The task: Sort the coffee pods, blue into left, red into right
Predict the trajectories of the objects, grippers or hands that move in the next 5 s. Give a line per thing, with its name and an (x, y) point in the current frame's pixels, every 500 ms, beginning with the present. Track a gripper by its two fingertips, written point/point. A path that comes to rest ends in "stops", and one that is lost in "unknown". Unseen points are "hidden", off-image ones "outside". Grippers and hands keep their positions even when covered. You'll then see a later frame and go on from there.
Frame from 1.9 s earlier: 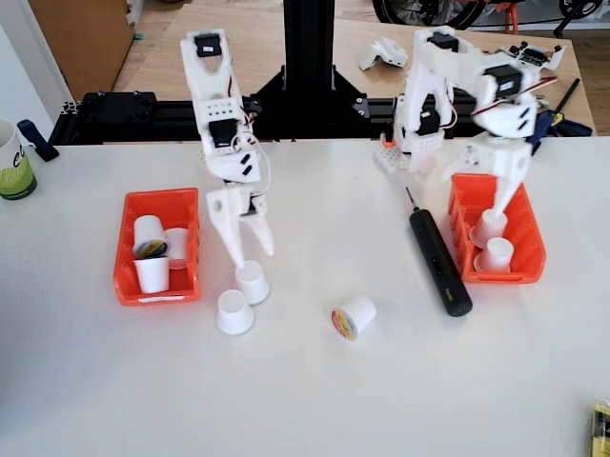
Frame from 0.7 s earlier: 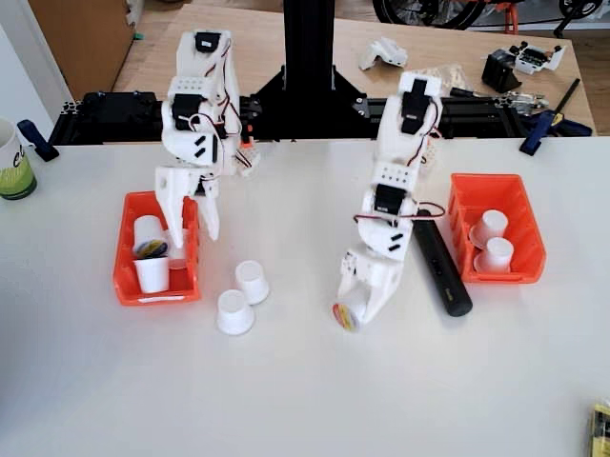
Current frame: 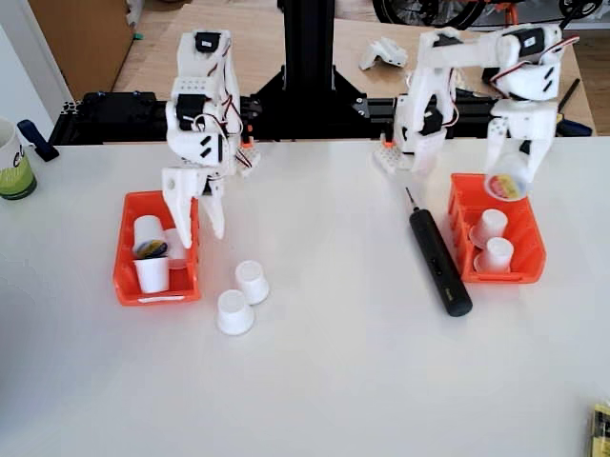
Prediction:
white coffee pod with red lid: (509, 178) (487, 227) (485, 233) stops
white coffee pod: (252, 283) (252, 283) (252, 283) (251, 283) (250, 283) (249, 283) (262, 271) (276, 262) (291, 268) (303, 273) (303, 273)
white coffee pod: (488, 228) (488, 227) (488, 218) stops
left gripper: (188, 248)/(220, 238) (198, 248)/(228, 237) (194, 246)/(226, 235) (184, 242)/(217, 231) (177, 242)/(211, 231) (171, 241)/(205, 231) stops
right gripper: (487, 174)/(527, 185) (453, 189)/(507, 199) (346, 205)/(395, 229) (256, 256)/(290, 288) (243, 265)/(271, 290) (230, 274)/(251, 292) (246, 262)/(261, 275) (262, 246)/(275, 259) (274, 220)/(302, 248) (281, 206)/(322, 245) (276, 240)/(317, 277)

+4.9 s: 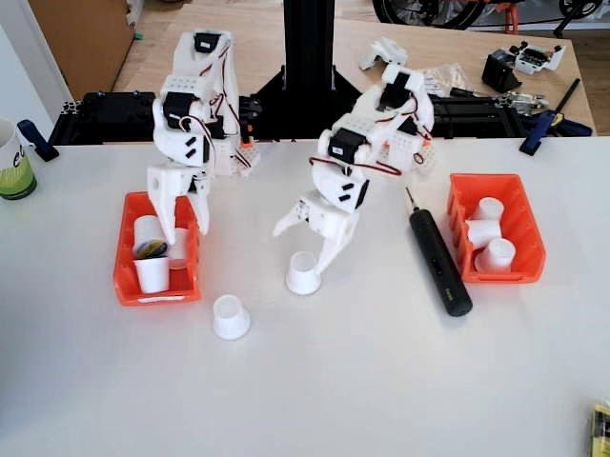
white coffee pod: (303, 273) (303, 273) (302, 274) (298, 273) (308, 240) (316, 233) (317, 259) (317, 274) stops
left gripper: (173, 244)/(204, 234) (172, 244)/(203, 235) (171, 245)/(202, 236) (171, 245)/(201, 236) (173, 246)/(203, 238) (178, 249)/(206, 240) (183, 250)/(210, 241) stops
right gripper: (274, 235)/(316, 272) (283, 258)/(321, 294) (278, 254)/(313, 289) (280, 260)/(309, 284) (289, 233)/(320, 249) (295, 222)/(330, 241) (294, 238)/(333, 262) (295, 243)/(336, 273) (298, 231)/(339, 266) (301, 219)/(342, 260) (301, 245)/(334, 277)

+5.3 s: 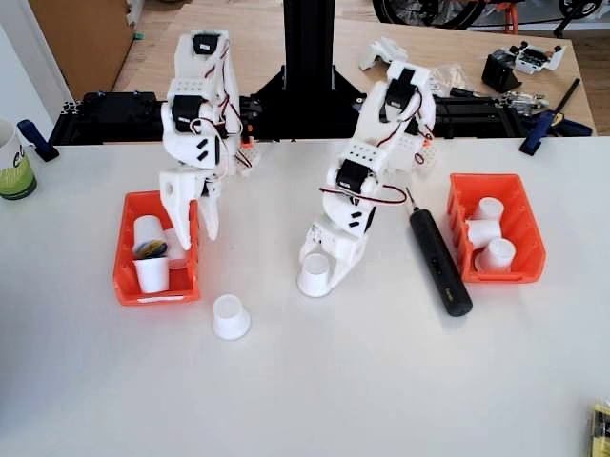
white coffee pod: (315, 276) (308, 263) (310, 255) (318, 249) (326, 243) (370, 238) (442, 226) (488, 222) (492, 228) stops
left gripper: (187, 249)/(213, 239) (187, 248)/(213, 238) (190, 248)/(216, 239) (194, 250)/(220, 240) (198, 251)/(223, 241) (206, 254)/(231, 244) (219, 258)/(241, 248) (226, 253)/(249, 241) (218, 225)/(246, 210) (204, 196)/(237, 184) (196, 192)/(231, 182)
right gripper: (300, 261)/(330, 288) (293, 252)/(324, 271) (295, 245)/(326, 261) (303, 240)/(332, 256) (311, 235)/(339, 251) (351, 231)/(383, 239) (419, 217)/(459, 214) (412, 196)/(462, 199) (297, 211)/(350, 243) (214, 272)/(253, 315) (205, 297)/(234, 332)

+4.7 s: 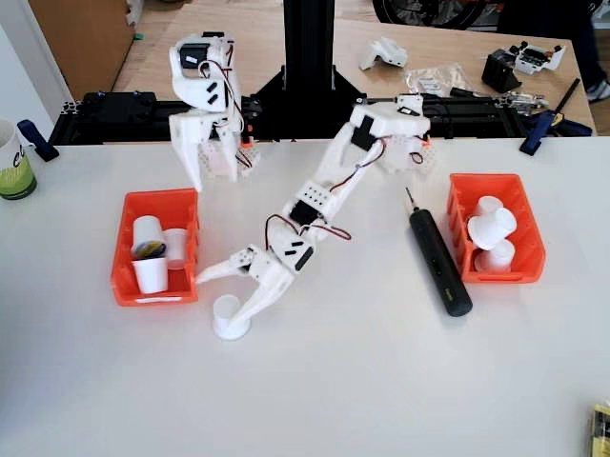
white coffee pod with blue lid: (231, 317) (235, 324) (229, 289) (210, 164) (338, 124) (382, 118) (302, 162) (221, 207) (173, 233) stops
left gripper: (199, 191)/(234, 181) (194, 192)/(229, 183) (194, 193)/(228, 184) (206, 193)/(238, 183) (223, 199)/(250, 187) (231, 197)/(255, 185) (225, 186)/(248, 175) (219, 174)/(242, 165) (211, 163)/(231, 159) (200, 153)/(214, 157) (205, 170)/(215, 174)
right gripper: (196, 281)/(229, 324) (210, 308)/(238, 337) (208, 283)/(233, 307) (184, 149)/(202, 182) (322, 107)/(333, 144) (368, 91)/(378, 134) (275, 115)/(292, 163) (182, 139)/(207, 193) (194, 147)/(223, 192) (364, 130)/(393, 145) (402, 152)/(424, 160)

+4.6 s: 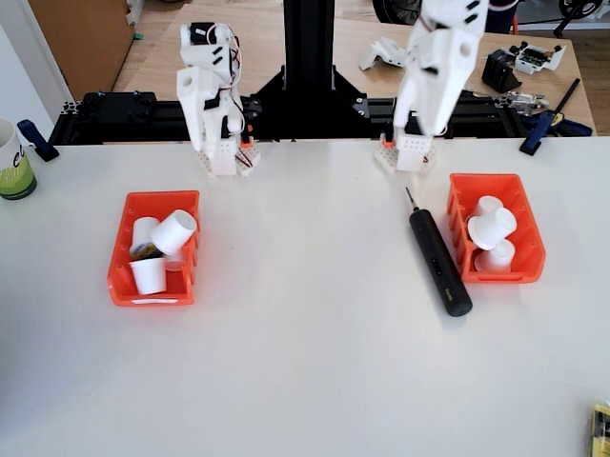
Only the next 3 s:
black electric screwdriver: (439, 259) (428, 261) (416, 262) (404, 264) (383, 283) (369, 294) (356, 307)
left gripper: (197, 150)/(211, 157) (207, 175)/(216, 179) (216, 199)/(222, 200) (225, 224)/(228, 222) stops
right gripper: (398, 127)/(427, 136) (403, 158)/(424, 165) (409, 190)/(420, 195) (414, 222)/(417, 224) stops

